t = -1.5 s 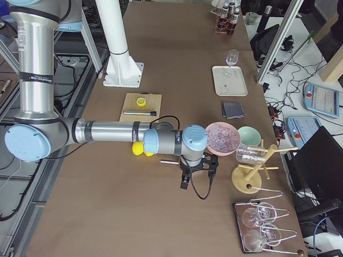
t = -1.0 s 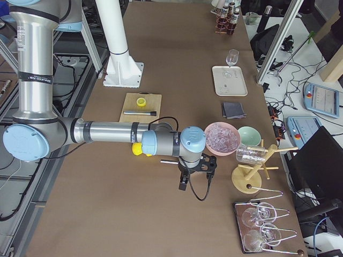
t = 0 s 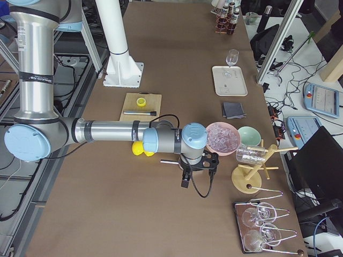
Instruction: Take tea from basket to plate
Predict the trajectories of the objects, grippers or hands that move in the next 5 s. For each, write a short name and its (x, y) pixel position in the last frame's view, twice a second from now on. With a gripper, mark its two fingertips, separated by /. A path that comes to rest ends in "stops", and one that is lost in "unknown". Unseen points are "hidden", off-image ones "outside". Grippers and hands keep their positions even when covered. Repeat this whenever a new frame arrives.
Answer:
robot's right gripper: (189, 166)/(185, 184) (188, 168)/(184, 187) (188, 171)/(184, 189) (192, 166)/(189, 184) (198, 155)/(199, 172) (199, 142)/(204, 159) (198, 141)/(204, 157) (198, 138)/(204, 154) (199, 135)/(206, 151) stops

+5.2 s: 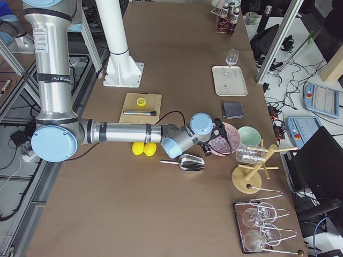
copper wire basket: (226, 22) (225, 21) (223, 21) (212, 22) (200, 24) (195, 41) (192, 51) (190, 55) (186, 57) (192, 61) (191, 63)
tea bottle with white cap: (233, 22) (232, 22) (230, 21) (219, 25) (207, 29) (204, 45) (202, 54) (199, 59) (194, 63) (200, 65) (199, 66)
tea bottle with white cap: (222, 18) (222, 17) (221, 16) (208, 18) (196, 20) (190, 38) (187, 48) (185, 53) (180, 55) (185, 60) (184, 61)
tea bottle with white cap: (229, 16) (229, 15) (227, 14) (216, 16) (205, 17) (201, 33) (199, 43) (196, 46) (191, 48) (197, 53) (196, 54)
robot's left gripper: outside outside outside outside outside (199, 11)/(203, 11) (193, 22)/(196, 21) (191, 25)/(194, 24) (190, 30)/(193, 30) (188, 35)/(191, 34) (187, 37)/(190, 36)
robot's right gripper: (199, 136)/(206, 151) (199, 136)/(206, 151) (199, 129)/(208, 143) (197, 111)/(210, 121) (200, 95)/(213, 104) (199, 91)/(212, 99) (194, 92)/(208, 97) (189, 88)/(204, 92) (182, 77)/(196, 81) (179, 68)/(193, 72) (178, 68)/(191, 72)

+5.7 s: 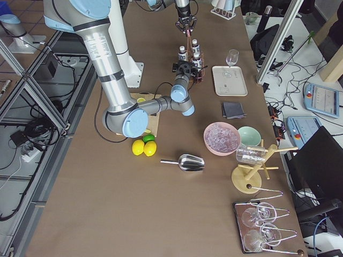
tea bottle with white cap: (197, 69) (197, 69) (197, 69) (197, 69) (197, 69) (197, 69) (198, 69) (201, 66) (204, 61) (208, 55) (215, 52)
robot's right gripper: (180, 62)/(193, 66) (184, 56)/(197, 60) (187, 55)/(201, 56) (186, 54)/(199, 54) (186, 56)/(199, 56) (188, 56)/(199, 56) (195, 56)/(199, 56) (199, 55)/(204, 55) (201, 49)/(206, 50) (205, 39)/(210, 40) (218, 27)/(224, 28)

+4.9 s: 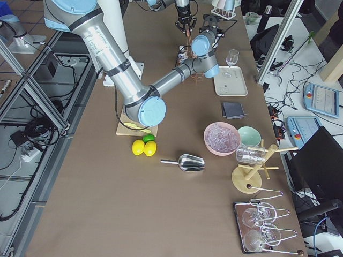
copper wire basket: (191, 64) (190, 60) (189, 56) (194, 47) (198, 39) (205, 30) (214, 22) (222, 13) (223, 12) (223, 13) (223, 15)
tea bottle with white cap: (211, 50) (229, 58) (245, 66) (239, 72) (232, 77) (230, 79) stops
tea bottle with white cap: (183, 61) (182, 58) (182, 54) (186, 45) (191, 35) (199, 27) (207, 18) (216, 10) (217, 9) (217, 9) (217, 12)
tea bottle with white cap: (195, 54) (193, 52) (192, 48) (196, 40) (201, 31) (208, 24) (217, 16) (226, 9) (226, 7) (226, 8) (226, 10)
robot's left gripper: (187, 37)/(190, 36) (188, 35)/(192, 34) (192, 26)/(195, 25) (196, 19)/(199, 18) (200, 12)/(204, 11) outside outside outside outside outside outside
robot's right gripper: (213, 28)/(219, 29) (235, 33)/(241, 35) (252, 50)/(257, 52) (241, 59)/(245, 62) (236, 64)/(239, 66) (234, 64)/(237, 67) (234, 64)/(237, 67) (233, 65)/(236, 67) (232, 65)/(236, 68) (230, 64)/(237, 68) (228, 62)/(237, 69)

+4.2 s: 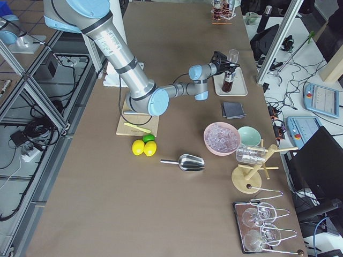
copper wire basket: (223, 12) (223, 14) (223, 16) (222, 18) stops
tea bottle with white cap: (217, 8) (217, 11) (217, 13) (217, 15) stops
tea bottle with white cap: (226, 7) (226, 9) (226, 11) (226, 13) stops
robot's right gripper: (232, 65)/(236, 67) (228, 63)/(237, 69) (228, 61)/(239, 68) (230, 67)/(242, 73) (225, 85)/(235, 93) (214, 93)/(222, 103) (194, 105)/(200, 117) (184, 132)/(185, 147) (177, 156)/(176, 173) (174, 159)/(172, 177) (174, 162)/(171, 180)

